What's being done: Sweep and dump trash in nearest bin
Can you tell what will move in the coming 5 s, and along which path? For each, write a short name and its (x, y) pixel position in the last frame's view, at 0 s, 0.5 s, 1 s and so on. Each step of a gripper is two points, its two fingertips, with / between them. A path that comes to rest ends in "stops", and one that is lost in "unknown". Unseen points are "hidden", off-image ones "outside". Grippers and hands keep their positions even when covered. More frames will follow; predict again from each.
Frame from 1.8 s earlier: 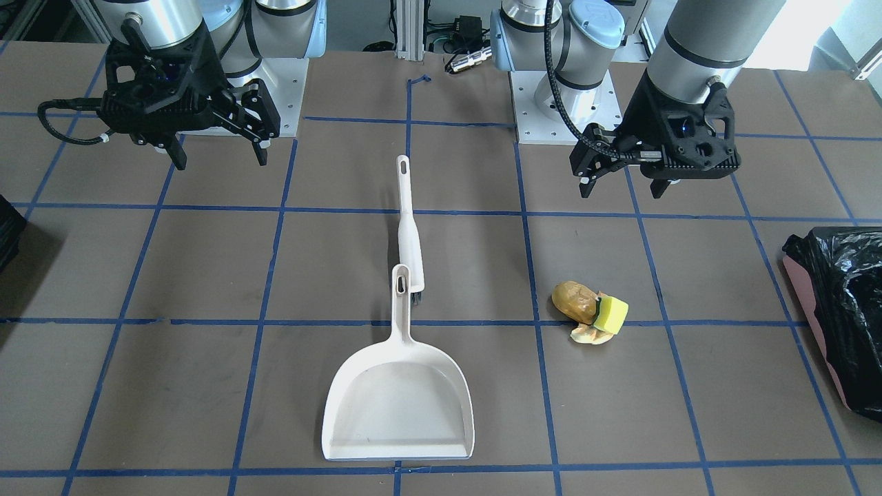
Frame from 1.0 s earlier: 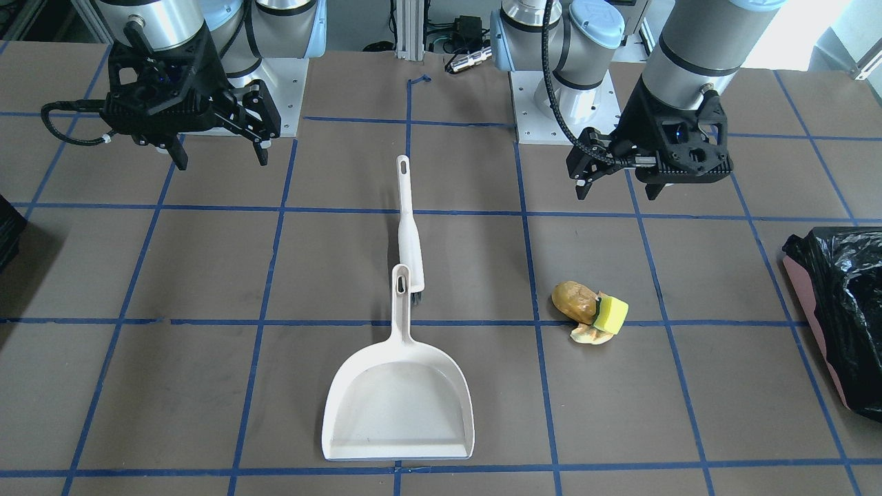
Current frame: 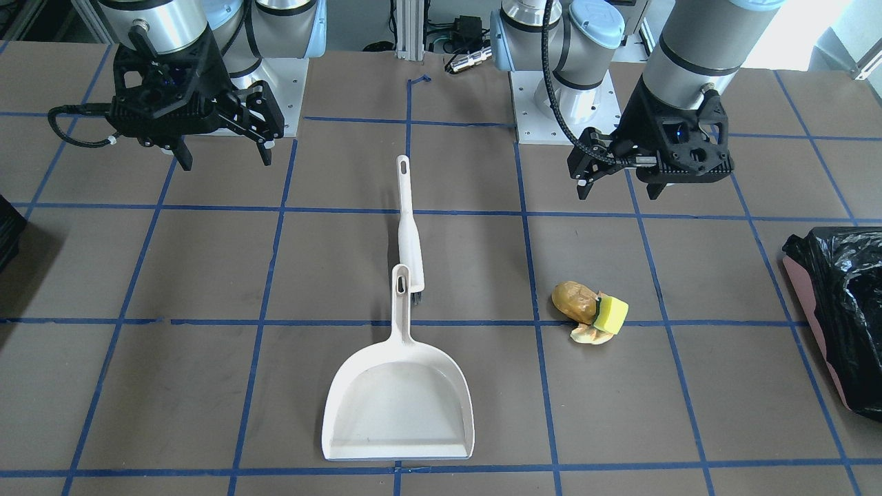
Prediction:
robot's left gripper: (645, 196)/(582, 196) (646, 195)/(583, 196) (645, 196)/(582, 196) (649, 202)/(586, 203) (660, 230)/(599, 233) (624, 277)/(560, 279) (529, 322)/(466, 318) (467, 330)/(409, 321) (436, 315)/(383, 304) (427, 303)/(377, 292) (421, 300)/(381, 291)
robot's right gripper: (266, 160)/(192, 163) (267, 159)/(194, 163) (273, 156)/(201, 161) (354, 137)/(294, 148) (403, 154)/(354, 162) (418, 167)/(374, 175) (426, 167)/(383, 176) (416, 172)/(391, 177) (410, 174)/(397, 177) (409, 173)/(397, 175) (409, 167)/(396, 167)

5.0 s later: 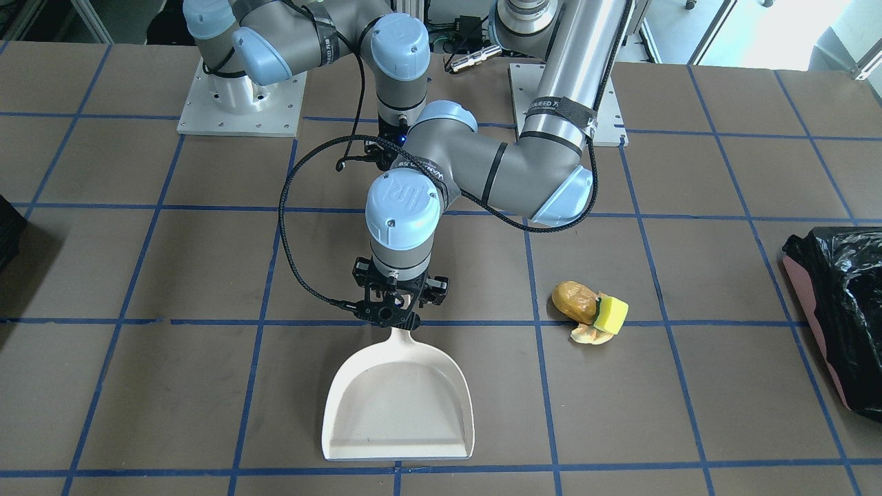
white hand brush: hidden hidden hidden hidden (400, 218) (437, 226) (474, 233) (509, 241) (542, 249) (567, 256) (588, 263)
white dustpan: (398, 389) (396, 389) (381, 391) (415, 409) (503, 415) (594, 380) (685, 345) (741, 322) (723, 323) (710, 331) (700, 342)
brown potato: (575, 300) (575, 300) (575, 300) (575, 300) (575, 300) (575, 300) (575, 300) (575, 300) (575, 300) (586, 305) (603, 311)
yellow sponge piece: (611, 314) (611, 314) (611, 314) (611, 314) (611, 314) (611, 314) (611, 314) (611, 314) (611, 314) (620, 320) (635, 328)
pale croissant: (593, 332) (593, 332) (593, 332) (593, 332) (593, 332) (593, 332) (593, 332) (593, 332) (593, 332) (601, 337) (615, 344)
robot's left gripper: (421, 300)/(381, 291) (420, 301)/(382, 292) (409, 301)/(391, 296) (430, 312)/(410, 307) (588, 331)/(565, 323) (782, 310)/(759, 296) (857, 288)/(840, 271) (841, 301)/(832, 283) (821, 317)/(815, 299) (802, 329)/(797, 312) (792, 345)/(786, 327)
robot's right gripper: (409, 167)/(396, 167) (409, 166)/(396, 164) (413, 165)/(400, 162) (421, 160)/(410, 156) (444, 167)/(433, 160) (495, 176)/(484, 169) (530, 188)/(519, 181) (548, 192)/(537, 185) (580, 198)/(568, 192) (598, 204)/(586, 198) (612, 208)/(600, 203)

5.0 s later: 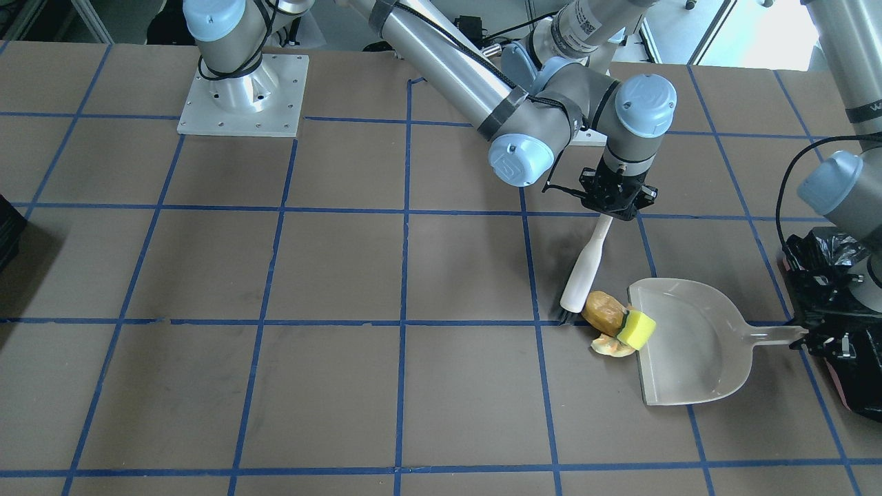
white hand brush: (588, 263) (617, 276) (623, 279) (613, 276) (604, 273) (609, 290) (626, 323) (641, 330) (613, 320) (541, 296) (470, 271)
white dustpan: (700, 342) (697, 343) (696, 343) (696, 343) (696, 343) (696, 343) (696, 343) (695, 345) (703, 348) (721, 354) (738, 359)
brown potato: (604, 311) (646, 324) (669, 329) (680, 329) (690, 328) (695, 328) (695, 328) (694, 325) (700, 324) (715, 324) (729, 324)
yellow sponge piece: (635, 328) (649, 353) (654, 362) (652, 360) (651, 359) (655, 360) (665, 363) (678, 358) (694, 357) (714, 360) (733, 363)
pale croissant: (615, 344) (631, 361) (637, 369) (638, 372) (639, 374) (646, 378) (659, 385) (686, 381) (713, 379) (736, 382) (760, 385)
robot's right gripper: (612, 208)/(600, 203) (624, 216)/(610, 215) (618, 227)/(605, 230) (615, 225)/(602, 228) (614, 198)/(601, 196) (614, 213)/(600, 210) (634, 246)/(619, 244) (614, 263)/(601, 267) (597, 247)/(584, 251) (547, 223)/(534, 225) (466, 207)/(452, 208)

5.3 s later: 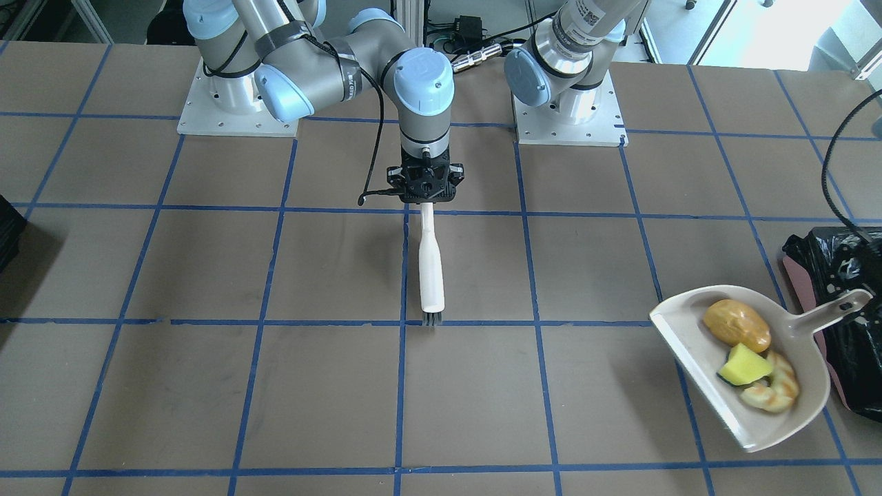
white hand brush: (430, 258) (421, 250) (412, 243) (403, 236) stops
brown potato: (737, 324) hidden hidden hidden hidden hidden hidden hidden hidden (867, 309) hidden
pale croissant: (773, 387) hidden hidden hidden hidden hidden hidden hidden hidden (875, 328) (875, 328)
robot's left gripper: (837, 320)/(821, 303) outside outside outside outside outside outside outside outside outside outside
robot's right gripper: (433, 195)/(420, 196) (415, 179)/(402, 178) (412, 172)/(399, 171) (413, 172)/(400, 171) (413, 172)/(400, 171) (416, 172)/(403, 171) (419, 174)/(400, 172) (433, 174)/(389, 170) (451, 159)/(400, 155) (449, 102)/(387, 103) (359, 122)/(288, 124)

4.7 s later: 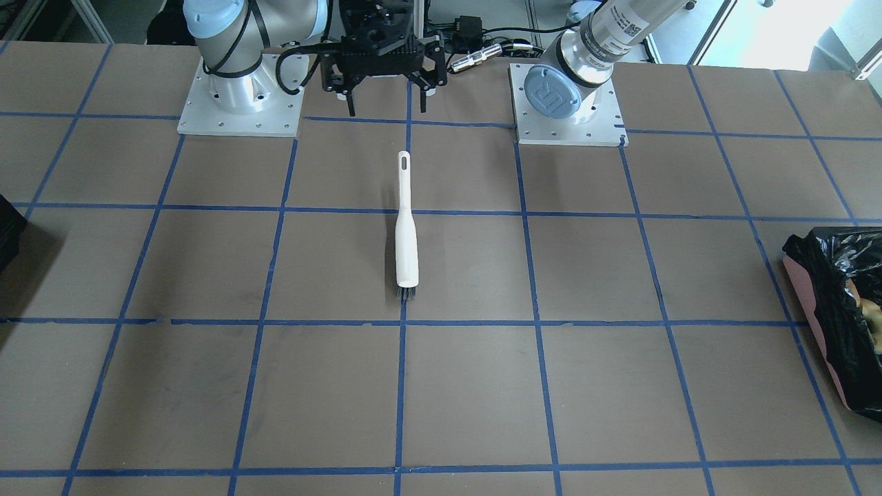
white dustpan: hidden (879, 295) (840, 338) (774, 410) (671, 442) (505, 412) (462, 405) (419, 398) (397, 393) stops
robot's left gripper: outside outside outside (863, 341)/(832, 330) (687, 337)/(661, 331) (549, 311)/(527, 305) (476, 299)/(456, 293) (442, 299)/(422, 295) (429, 296)/(410, 292) (427, 297)/(409, 294) (422, 296)/(403, 293)
robot's right gripper: (420, 108)/(356, 110) (302, 131)/(226, 132) (255, 136)/(177, 135) (259, 138)/(183, 138) (261, 138)/(185, 137) stops

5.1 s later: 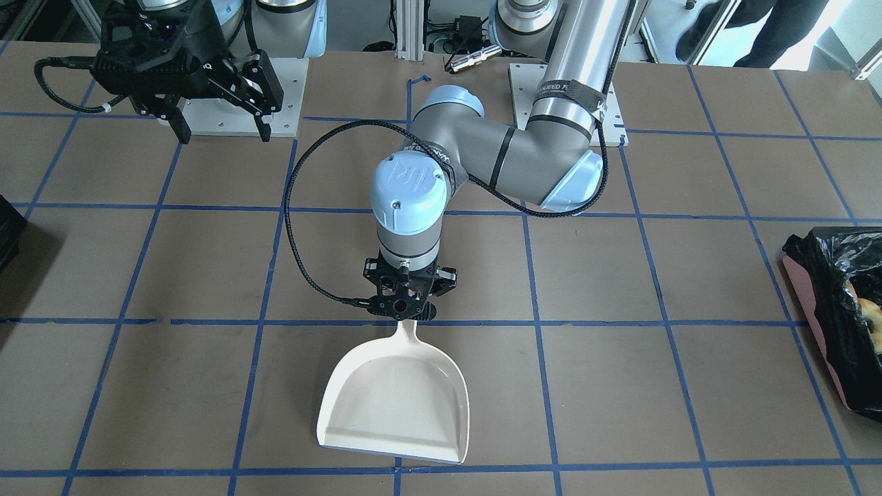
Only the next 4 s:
robot's left gripper: (421, 295)/(402, 293) (424, 292)/(386, 286) (439, 288)/(385, 281) (547, 311)/(487, 314) (686, 279)/(621, 284) (717, 223)/(654, 231) (679, 188)/(613, 189) (663, 188)/(596, 185) (662, 187)/(594, 183)

